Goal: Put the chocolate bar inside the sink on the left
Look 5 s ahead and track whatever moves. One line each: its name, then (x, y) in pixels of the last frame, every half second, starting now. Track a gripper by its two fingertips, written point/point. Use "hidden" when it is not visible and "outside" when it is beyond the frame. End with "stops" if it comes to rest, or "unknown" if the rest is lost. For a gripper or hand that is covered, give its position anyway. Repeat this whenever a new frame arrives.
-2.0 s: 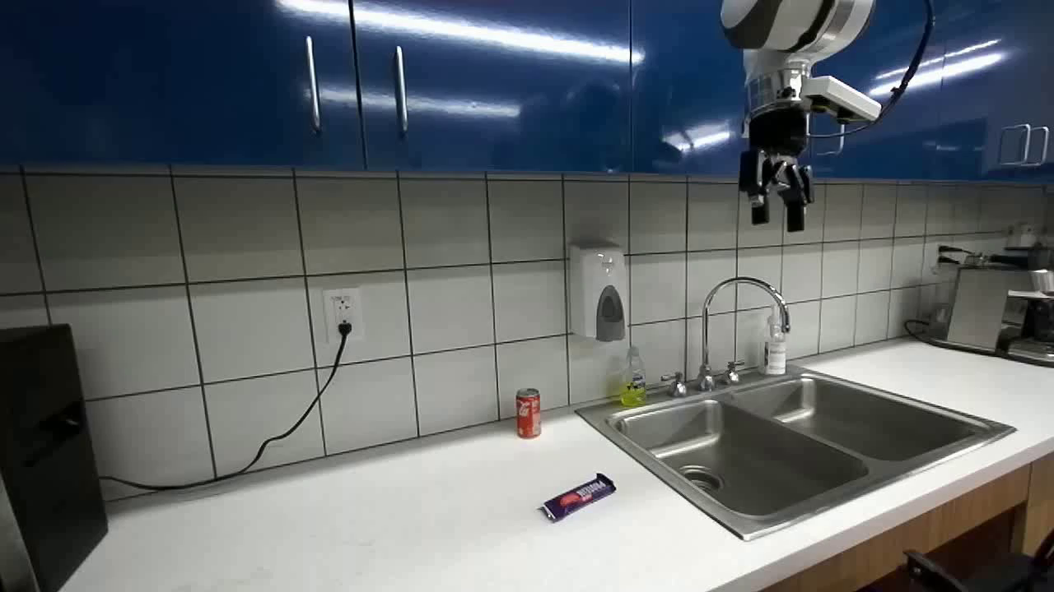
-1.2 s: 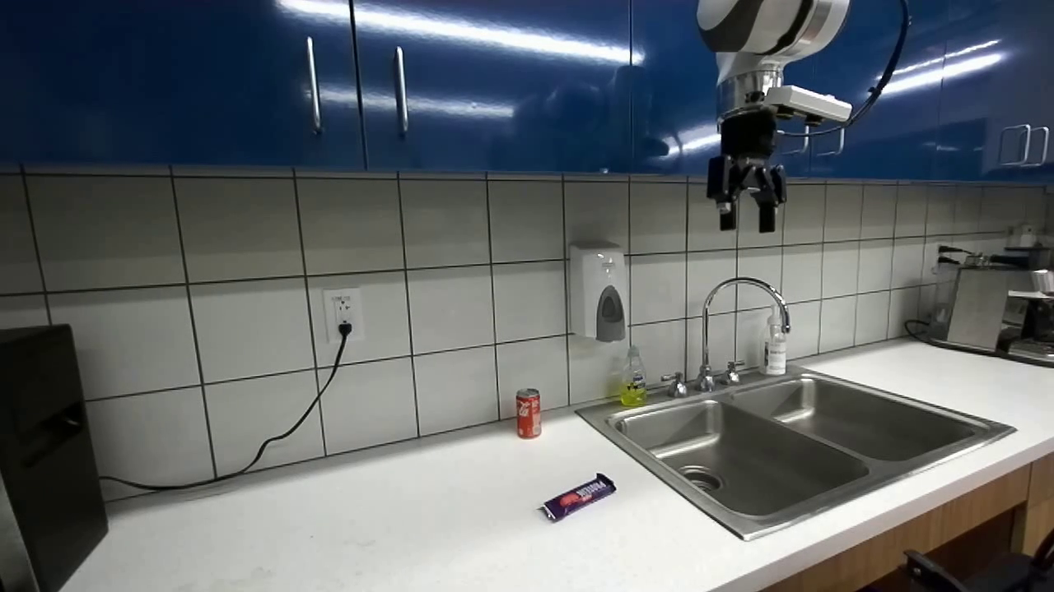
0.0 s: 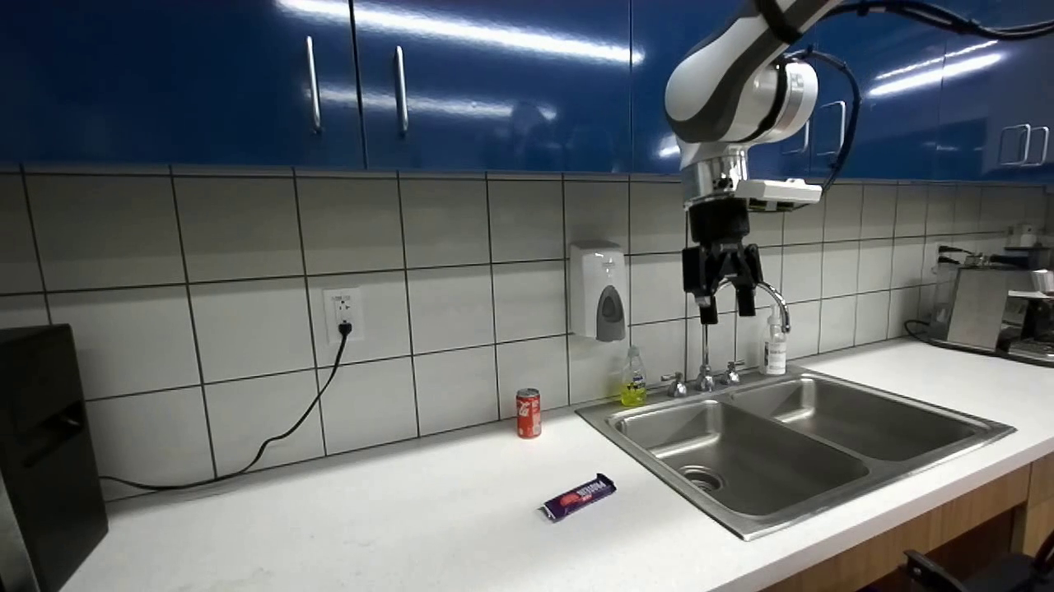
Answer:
gripper: (745, 316)/(713, 324) (730, 361)/(702, 376) (702, 402)/(676, 420) (673, 431)/(649, 452) (651, 442)/(627, 463) (643, 443)/(621, 464) (644, 444)/(621, 465) (638, 450)/(614, 472) (619, 459)/(594, 481) (611, 461)/(585, 484) (611, 461)/(585, 484)

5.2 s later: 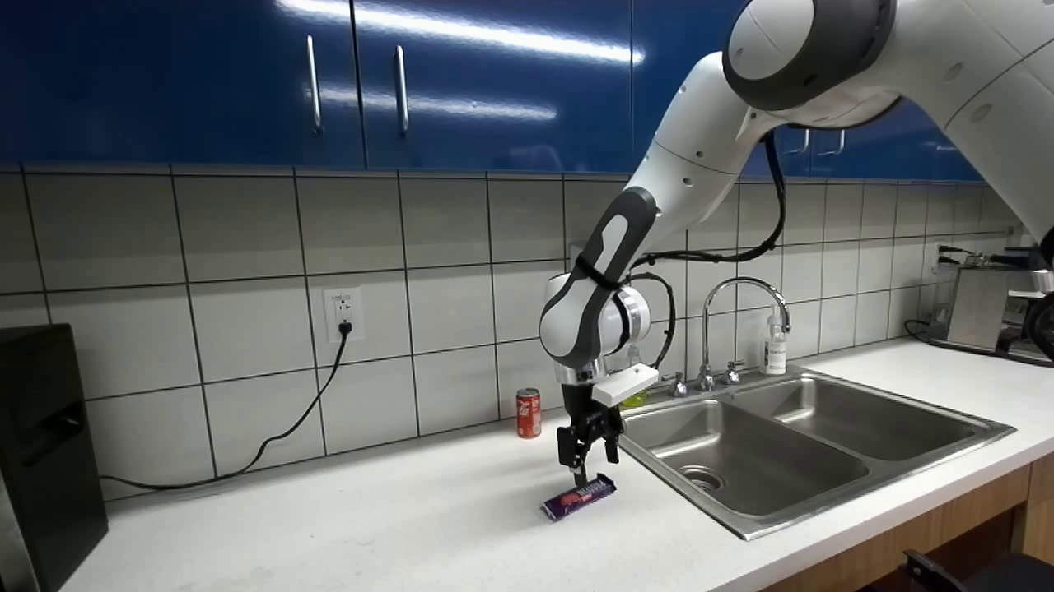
gripper: (611, 462)/(585, 484) (607, 462)/(573, 479) (604, 466)/(560, 475) (606, 470)/(558, 469) (610, 476)/(563, 470) (605, 488)/(559, 479) (608, 493)/(562, 483) (598, 496)/(550, 488) (601, 498)/(554, 490) (612, 497)/(566, 488) (615, 498)/(570, 489)

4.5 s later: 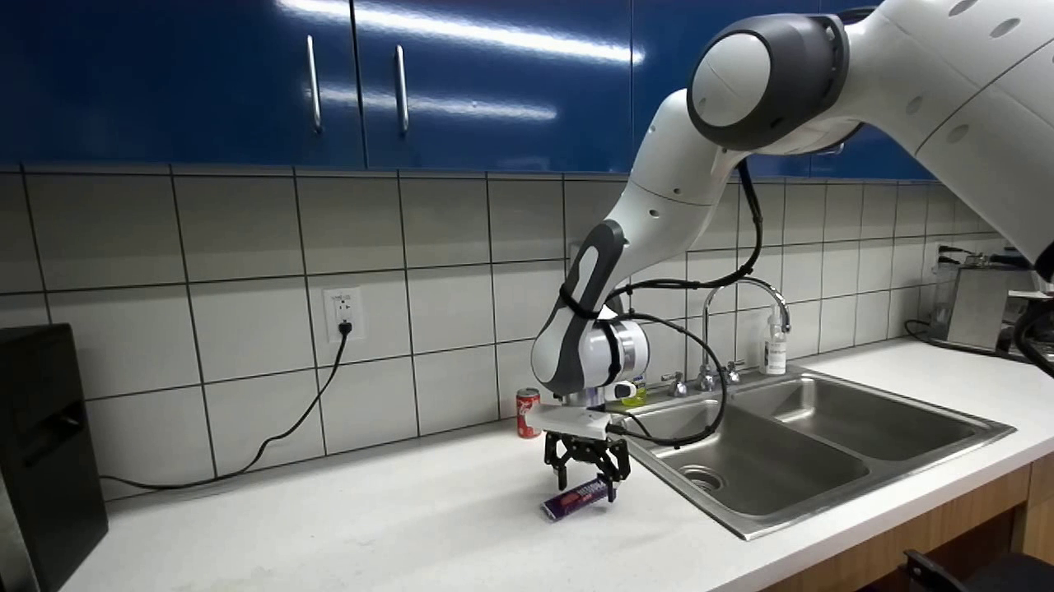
purple chocolate bar: (578, 497) (578, 497) (578, 497) (578, 497) (577, 497) (577, 497) (575, 490) (572, 474) (575, 464) (590, 465) (599, 462)
gripper: (611, 497)/(565, 488) (615, 499)/(570, 489) (614, 495)/(570, 485) (612, 496)/(568, 486) (604, 499)/(568, 491) (590, 495)/(572, 491) (589, 493)/(571, 489) (583, 470)/(565, 466) (585, 463)/(567, 462) (600, 465)/(581, 467) (605, 460)/(589, 465)

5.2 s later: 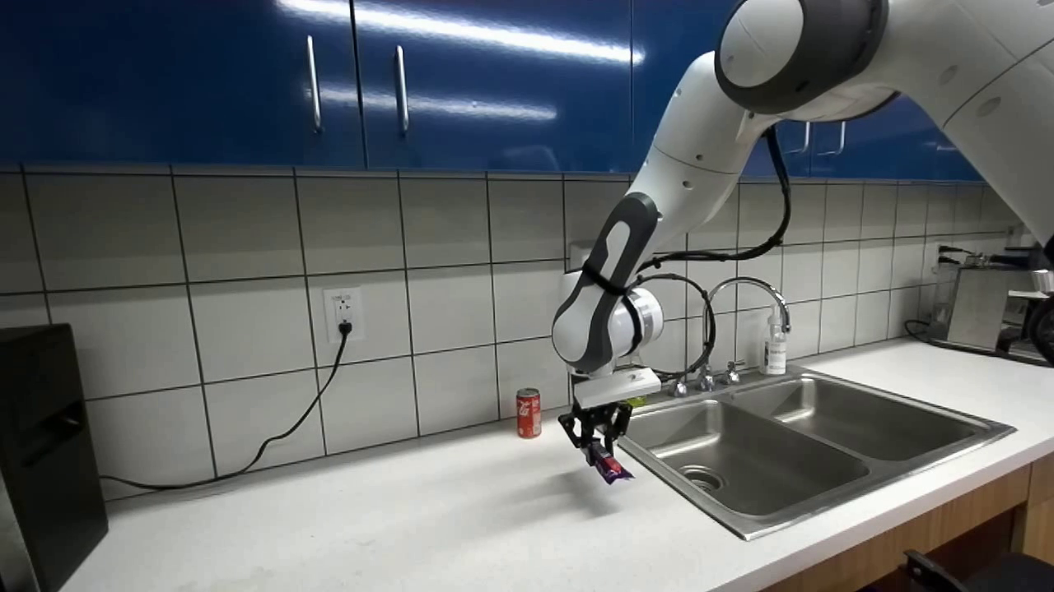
purple chocolate bar: (601, 459) (622, 455) (660, 454) (699, 446) (732, 439) (737, 443) (726, 461) (718, 481) (714, 494) (712, 502) hidden
gripper: (608, 457)/(591, 462) (627, 451)/(610, 456) (664, 450)/(648, 454) (709, 445)/(691, 448) (740, 435)/(722, 437) (744, 438)/(726, 440) (733, 457)/(717, 459) (723, 481)/(707, 483) (720, 493)/(704, 496) (720, 501)/(704, 504) (724, 500)/(697, 505)

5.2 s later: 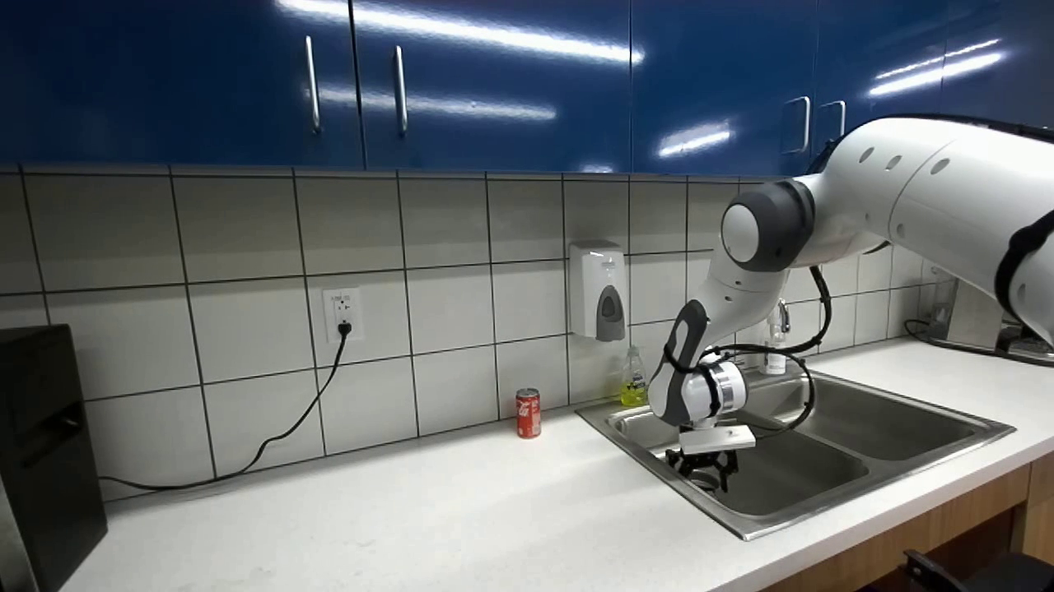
gripper: (723, 490)/(688, 496) (711, 455)/(673, 462) (715, 437)/(674, 444) (692, 435)/(651, 446) (663, 450)/(622, 466) (652, 455)/(610, 475) (668, 452)/(620, 468) (695, 452)/(647, 468) (702, 452)/(658, 469) stops

